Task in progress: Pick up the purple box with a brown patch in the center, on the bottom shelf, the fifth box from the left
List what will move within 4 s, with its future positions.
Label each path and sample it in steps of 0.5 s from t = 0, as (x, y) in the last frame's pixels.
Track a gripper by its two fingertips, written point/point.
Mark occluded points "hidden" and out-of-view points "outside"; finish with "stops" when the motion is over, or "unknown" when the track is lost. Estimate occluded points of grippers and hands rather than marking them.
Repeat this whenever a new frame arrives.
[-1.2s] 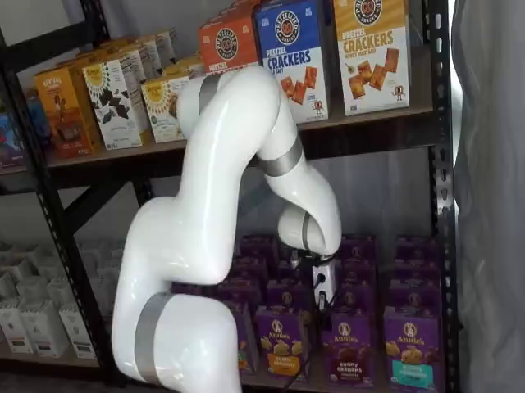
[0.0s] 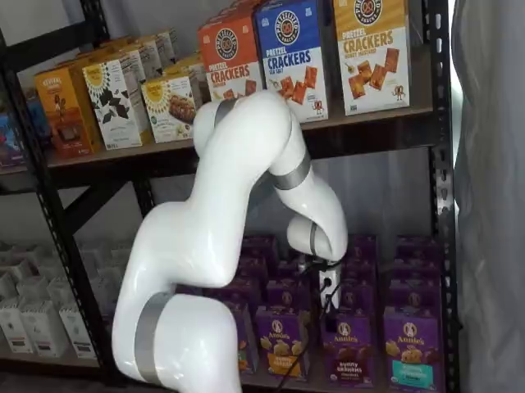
gripper: (331, 327)/(334, 300) (334, 333)/(337, 307) (336, 337)/(339, 311) (336, 340)/(339, 314) (335, 340)/(337, 319) (334, 339)/(336, 321) (334, 336)/(335, 321) (334, 334)/(335, 324) (332, 335)/(333, 326)

